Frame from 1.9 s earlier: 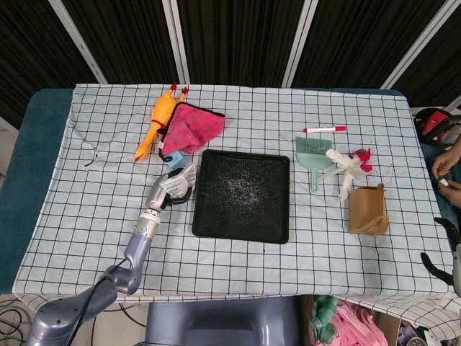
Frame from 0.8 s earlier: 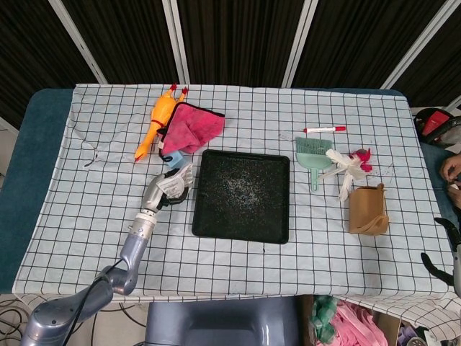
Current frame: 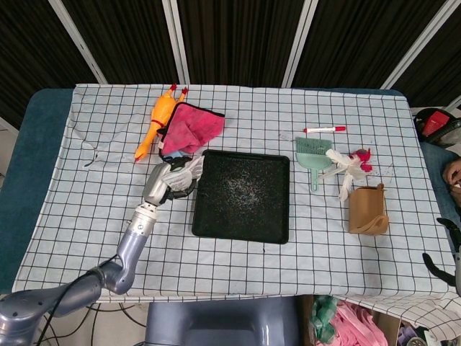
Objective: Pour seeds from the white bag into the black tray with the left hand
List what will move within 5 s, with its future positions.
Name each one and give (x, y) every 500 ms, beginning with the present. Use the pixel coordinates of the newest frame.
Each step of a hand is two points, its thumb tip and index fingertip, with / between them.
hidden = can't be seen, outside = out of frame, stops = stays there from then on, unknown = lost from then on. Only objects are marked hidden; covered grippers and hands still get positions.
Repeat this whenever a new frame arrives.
white seed bag: (180, 177) (204, 166) (212, 161) (215, 168) (216, 174) (214, 175) (213, 176) (212, 176) stops
left robot hand: (195, 180)/(192, 159) (211, 177)/(215, 150) (215, 172)/(223, 148) (215, 179)/(225, 157) (212, 186)/(225, 164) (208, 188)/(222, 166) (206, 189)/(221, 168) (204, 189)/(220, 168) (203, 187)/(220, 168) stops
right robot hand: (424, 254)/(437, 219) (434, 253)/(449, 219) (440, 252)/(456, 219) (442, 252)/(458, 219) (443, 252)/(459, 219) (444, 252)/(460, 219) (445, 252)/(460, 219) stops
human hand on the right: (454, 181)/(450, 184) (446, 181)/(441, 184) (452, 182)/(448, 185) (448, 182)/(444, 185) stops

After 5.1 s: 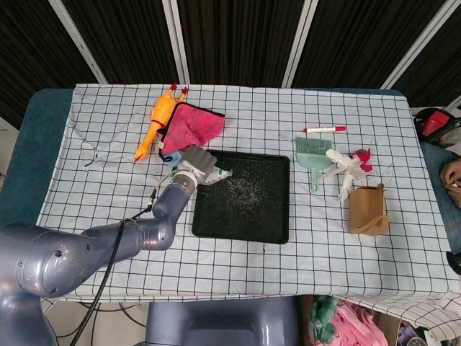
white seed bag: (209, 174) (209, 173) (221, 169) (224, 161) (201, 158) (168, 166) (161, 174) (170, 179) (178, 180) stops
left robot hand: (200, 185)/(218, 167) (200, 185)/(218, 166) (216, 181)/(230, 159) (227, 172)/(233, 147) (213, 166)/(210, 142) (181, 171)/(173, 151) (174, 178)/(167, 158) (182, 182)/(175, 163) (191, 182)/(184, 165) (193, 182)/(187, 164) (194, 190)/(189, 163)

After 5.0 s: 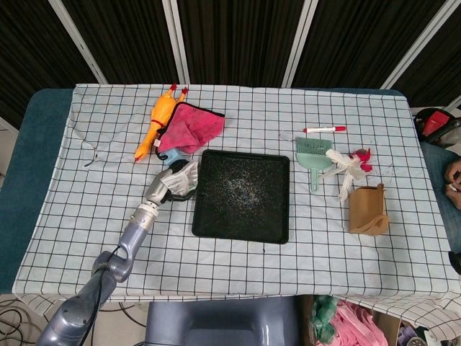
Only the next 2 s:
left robot hand: (194, 190)/(189, 163) (192, 189)/(192, 159) (195, 190)/(196, 158) (190, 199)/(192, 161) (146, 193)/(152, 159)

